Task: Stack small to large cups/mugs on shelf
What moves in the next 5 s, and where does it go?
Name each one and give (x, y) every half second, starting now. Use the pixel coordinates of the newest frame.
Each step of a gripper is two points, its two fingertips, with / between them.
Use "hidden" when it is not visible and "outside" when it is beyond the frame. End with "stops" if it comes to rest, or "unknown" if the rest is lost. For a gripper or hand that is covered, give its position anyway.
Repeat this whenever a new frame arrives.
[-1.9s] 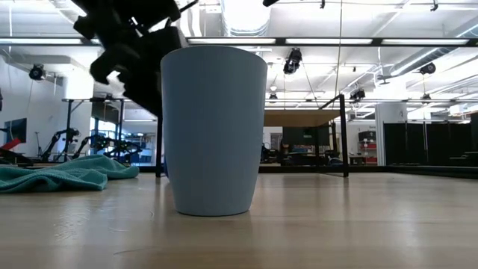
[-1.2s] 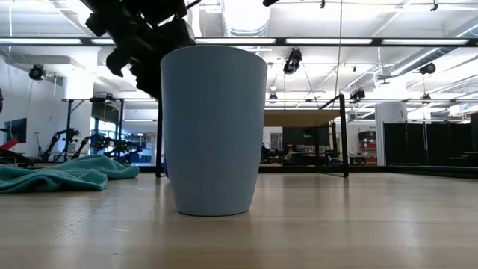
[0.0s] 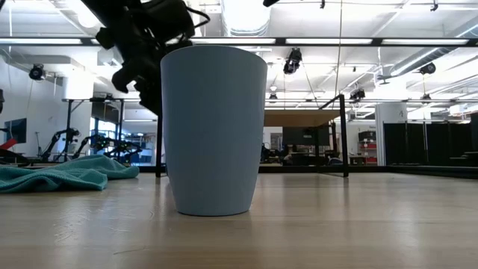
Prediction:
dark blue mug: (191, 157) (191, 157) hidden hidden (238, 60) (241, 55) (243, 43) (243, 41) (244, 40) (244, 39) (246, 37)
robot's left gripper: (185, 129)/(183, 129) (184, 129)/(184, 129) (211, 90)/(211, 90) (222, 59)/(222, 59) (229, 42)/(229, 42) (232, 37)/(232, 37) (235, 24)/(235, 24) (236, 21)/(236, 21) (237, 19)/(237, 19) (237, 20)/(237, 20) (241, 2)/outside
robot's right gripper: outside/(266, 5) outside/(266, 5) (271, 18)/(274, 26) (283, 42)/(285, 48) (251, 28)/(256, 33) (257, 26)/(261, 28) (257, 27)/(263, 31) (260, 31)/(265, 33) (262, 36)/(264, 37) (261, 32)/(263, 33) (263, 29)/(265, 30)

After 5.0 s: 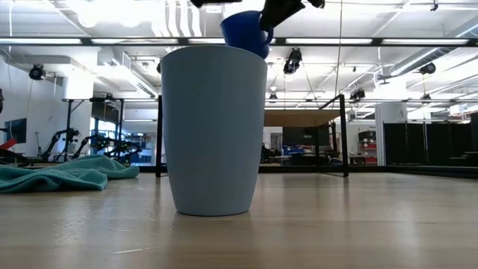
dark blue mug: (246, 37) (252, 31) (277, 46) (293, 55) hidden hidden hidden hidden (249, 91) (248, 92) hidden
robot's left gripper: (241, 2)/outside outside outside outside outside outside outside stops
robot's right gripper: (263, 29)/(265, 30) (259, 22)/(262, 23) (257, 50)/(260, 50) (254, 51)/(254, 51) (234, 51)/(235, 51) (220, 59)/(220, 59) (217, 68)/(217, 68) (221, 74)/(221, 74) (225, 82)/(225, 82) (227, 87)/(228, 87) (228, 88)/(230, 91)

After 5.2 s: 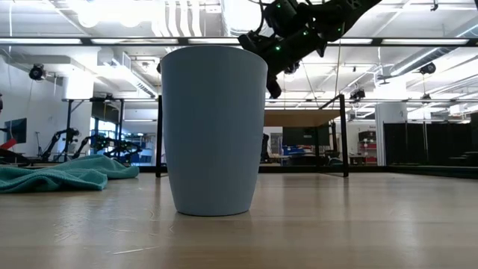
light blue-grey cup: (214, 129) (214, 129) (214, 129) (214, 129) (214, 129) (214, 129) (214, 129) (214, 129) (214, 129) (214, 129) (234, 108)
robot's left gripper: outside outside outside outside (196, 26)/(194, 17) (187, 9)/outside outside outside outside outside outside
robot's right gripper: (228, 87)/(230, 90) (241, 75)/(243, 77) (281, 12)/(282, 17) outside outside outside outside/(220, 8) (239, 40)/(253, 53) (246, 45)/(260, 57) (251, 57)/(265, 68) (240, 71)/(254, 83)

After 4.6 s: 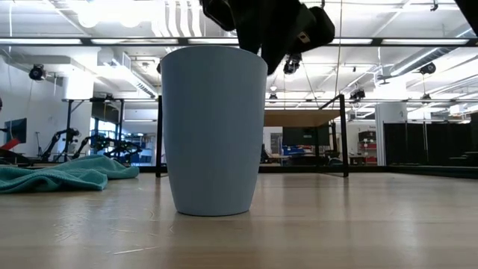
light blue-grey cup: (214, 129) (240, 103) (265, 78) (291, 52) (285, 29) (286, 27) (292, 39) (302, 55) (298, 67) (296, 69) (295, 72)
robot's left gripper: outside outside outside outside outside outside (256, 29)/(262, 23) (268, 47)/(274, 43) (269, 49)/(274, 44) (274, 54)/(278, 49) (273, 64)/(277, 58)
robot's right gripper: (254, 62)/(267, 73) (244, 78)/(258, 88) (263, 101)/(266, 104) (301, 46)/(301, 46) (289, 15)/(289, 15) (301, 28)/(301, 28) (304, 36)/(304, 36) (310, 47)/(310, 47) (311, 65)/(311, 65) (304, 65)/(304, 65) (304, 67)/(304, 67)

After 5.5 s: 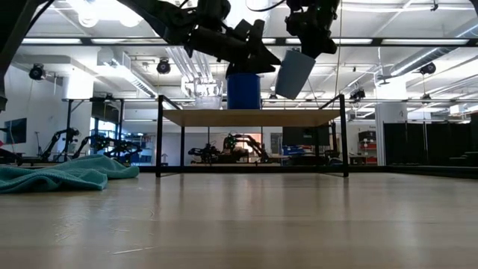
light blue-grey cup: (294, 74) (294, 74) (294, 74) (297, 75) (303, 80) (309, 84) (311, 86) (307, 89) stops
robot's left gripper: (274, 68)/(278, 63) (275, 68)/(279, 63) (276, 67)/(280, 62) (279, 67)/(282, 62) (280, 55)/(283, 50) (279, 22)/(282, 16) (278, 19)/(281, 12) (277, 18)/(280, 12) (276, 20)/(279, 14) (272, 25)/(276, 19) (259, 25)/(262, 19)
robot's right gripper: (301, 68)/(301, 68) (300, 68)/(300, 68) (300, 68)/(300, 68) (304, 69)/(304, 69) (309, 74)/(309, 74) (312, 76)/(312, 76) (312, 77)/(312, 77) (310, 77)/(310, 78) (304, 76)/(304, 77) (301, 67)/(302, 67) (292, 50)/(293, 52)

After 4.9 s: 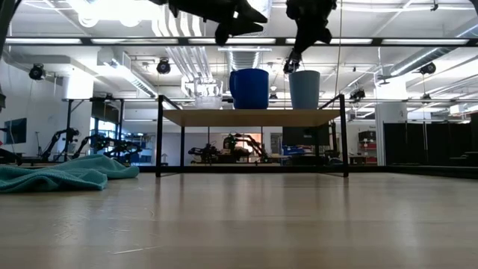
robot's left gripper: (263, 27)/(266, 20) (243, 34)/(246, 27) (237, 47)/(239, 41) (228, 54)/(228, 54) (234, 60)/(234, 60) (232, 63)/(232, 63) (230, 69)/(230, 69) (231, 68)/(231, 68) (231, 69)/(231, 69) (235, 73)/(235, 73) (235, 72)/(235, 72)
robot's right gripper: (294, 53)/(296, 55) (281, 35)/(282, 37) (266, 25)/(267, 27) (265, 26)/(265, 26) (260, 49)/(260, 49) (260, 57)/(260, 57) (261, 63)/(261, 63) (262, 70)/(262, 70) (261, 70)/(261, 70) (261, 70)/(261, 70) (263, 73)/(263, 73)

